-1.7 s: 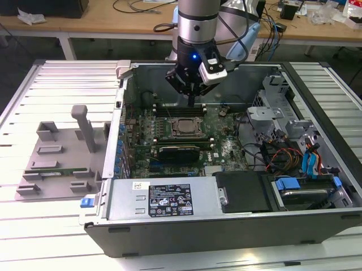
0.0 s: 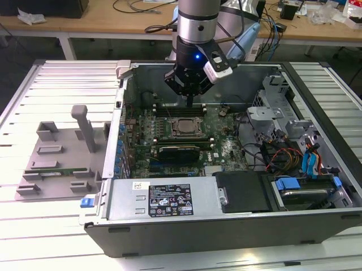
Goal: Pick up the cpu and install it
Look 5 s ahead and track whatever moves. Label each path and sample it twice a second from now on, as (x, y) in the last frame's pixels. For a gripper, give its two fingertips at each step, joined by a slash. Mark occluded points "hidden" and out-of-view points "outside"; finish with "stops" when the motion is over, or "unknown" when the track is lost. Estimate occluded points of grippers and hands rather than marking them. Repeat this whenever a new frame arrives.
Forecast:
gripper: (189, 107)/(189, 107) (186, 107)/(186, 107) (184, 107)/(184, 107) (182, 107)/(181, 107) (179, 107)/(179, 107) (177, 107)/(176, 107) (174, 107)/(174, 107) (172, 107)/(172, 107) (170, 107)/(170, 107) (164, 106)/(164, 106) (158, 105)/(158, 105)

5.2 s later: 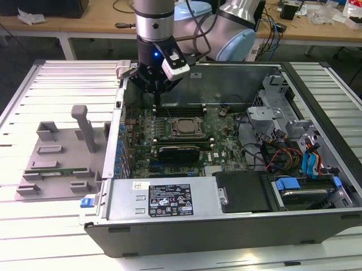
metal CPU socket lever: (167, 110) (167, 110) (167, 110) (168, 109) (170, 109) (171, 109) (174, 110) (181, 112) stops
gripper: (157, 104)/(157, 104) (158, 103)/(158, 103) (161, 103)/(161, 103) (162, 103)/(162, 103) (165, 103)/(165, 103) (167, 103)/(167, 103) (170, 103)/(170, 103) (172, 103)/(172, 103) stops

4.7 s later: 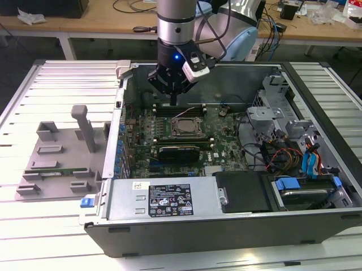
gripper: (173, 105)/(173, 105) (173, 105)/(173, 105) (173, 106)/(173, 106) (173, 107)/(173, 107) (173, 108)/(173, 108) (173, 110)/(173, 110) (174, 111)/(174, 111) (174, 109)/(174, 109) (174, 110)/(174, 110) (176, 111)/(176, 111) (179, 112)/(179, 112)

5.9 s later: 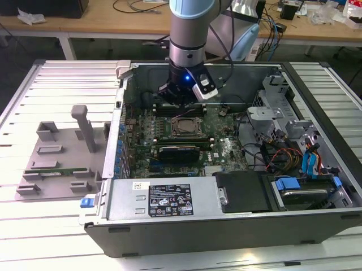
gripper: (181, 113)/(181, 113) (183, 114)/(183, 114) (184, 114)/(184, 114) (185, 115)/(185, 115) (187, 115)/(186, 115) (188, 116)/(188, 116) (189, 117)/(189, 117) stops

